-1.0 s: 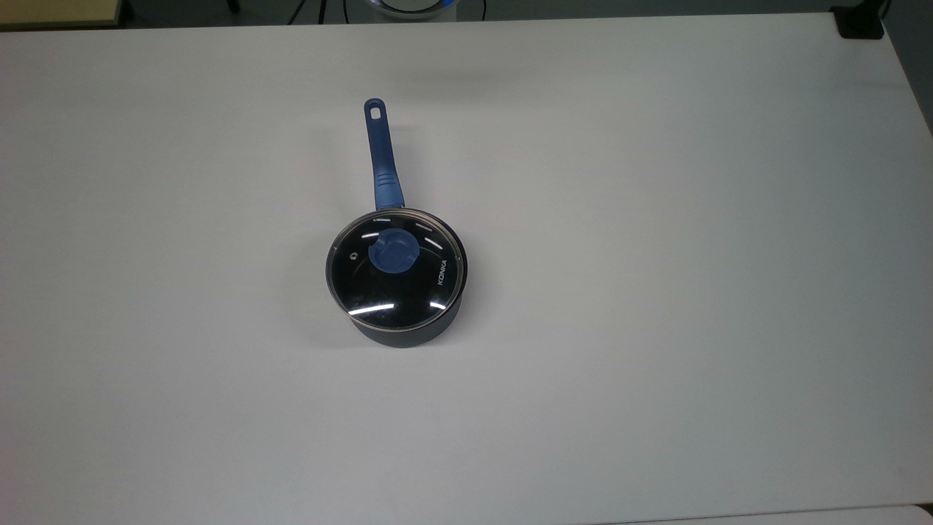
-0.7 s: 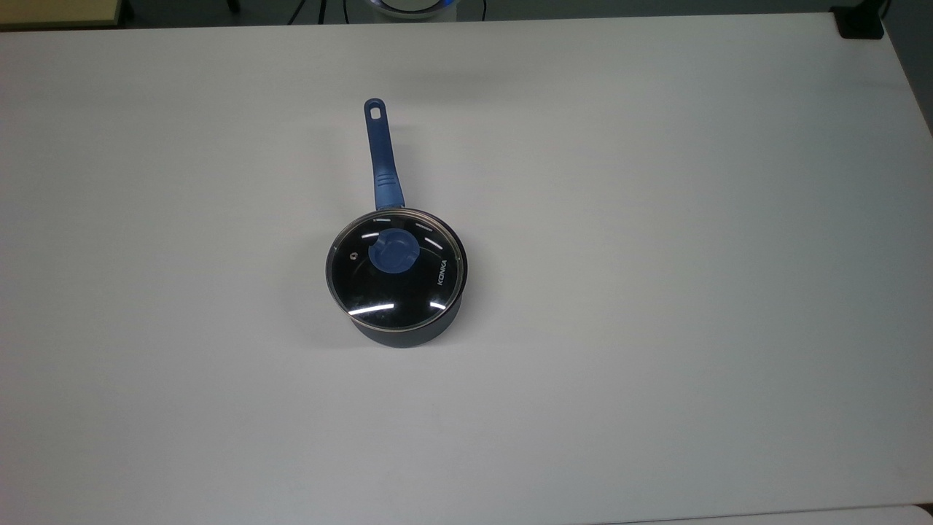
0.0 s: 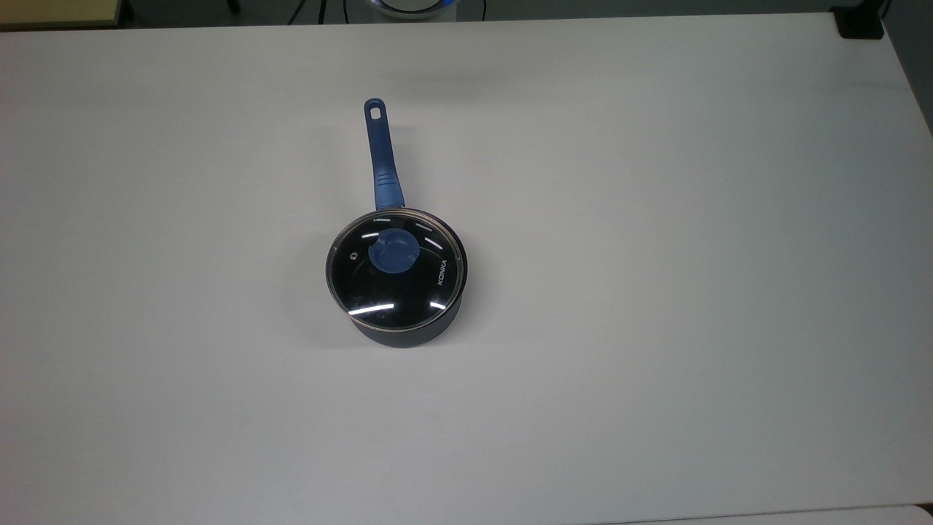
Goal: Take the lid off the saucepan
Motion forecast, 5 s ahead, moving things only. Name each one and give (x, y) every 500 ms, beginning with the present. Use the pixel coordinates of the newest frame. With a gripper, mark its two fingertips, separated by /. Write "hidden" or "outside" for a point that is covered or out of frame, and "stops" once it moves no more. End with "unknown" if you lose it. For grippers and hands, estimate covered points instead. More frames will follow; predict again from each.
glass lid with blue knob: (397, 268) (397, 268) (397, 268) (397, 268) (397, 268) (397, 268) (396, 268) (391, 265) (389, 265) (394, 267) (450, 254)
gripper: outside outside (274, 43)/(358, 47) (290, 105)/(364, 126) (333, 180)/(404, 203) (350, 222)/(420, 244) (359, 244)/(426, 261) (364, 246)/(410, 261) (364, 246)/(410, 261) (367, 249)/(412, 264) (424, 232)/(473, 252)

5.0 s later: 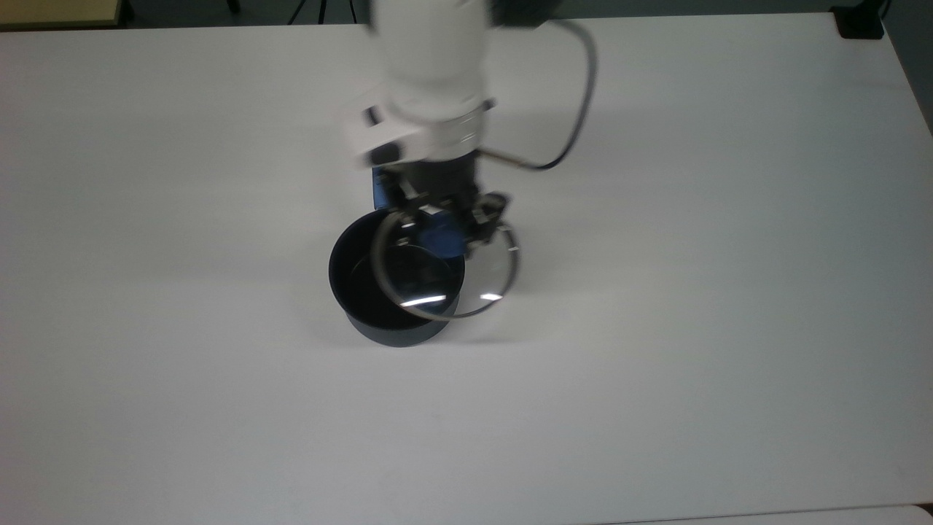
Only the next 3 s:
glass lid with blue knob: (445, 255) (568, 214) (599, 209) (595, 210) stops
gripper: (418, 233)/(468, 254) (547, 197)/(597, 209) (585, 199)/(631, 212) (575, 203)/(620, 214) (564, 202)/(617, 214) (555, 178)/(621, 196) (547, 131)/(622, 149)

